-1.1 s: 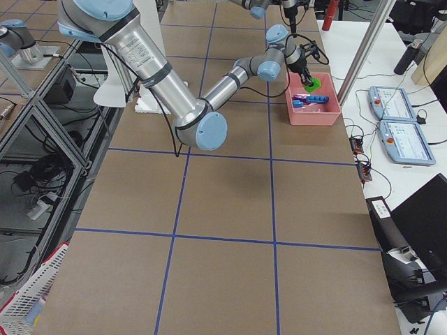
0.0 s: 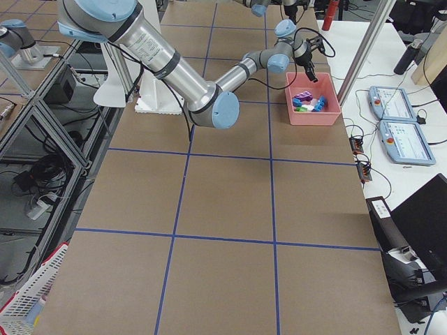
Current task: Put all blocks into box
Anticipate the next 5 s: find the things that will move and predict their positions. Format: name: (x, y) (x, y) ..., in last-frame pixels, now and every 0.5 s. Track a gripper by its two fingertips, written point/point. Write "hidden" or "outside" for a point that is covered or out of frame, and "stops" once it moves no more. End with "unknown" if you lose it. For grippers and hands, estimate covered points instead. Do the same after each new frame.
robot's left gripper: (294, 26)/(292, 35) (288, 20)/(284, 29) (278, 10)/(273, 17) (274, 6)/(272, 13) (271, 8)/(269, 15) (268, 1)/(264, 8) outside outside stops
robot's right gripper: (312, 70)/(316, 83) (308, 88)/(312, 101) (300, 132)/(305, 149) (279, 184)/(285, 205) (272, 214)/(278, 236) (264, 216)/(267, 240) (254, 219)/(255, 244) (246, 219)/(245, 245) (247, 223)/(246, 248) (243, 209)/(241, 233) (240, 206)/(238, 231)

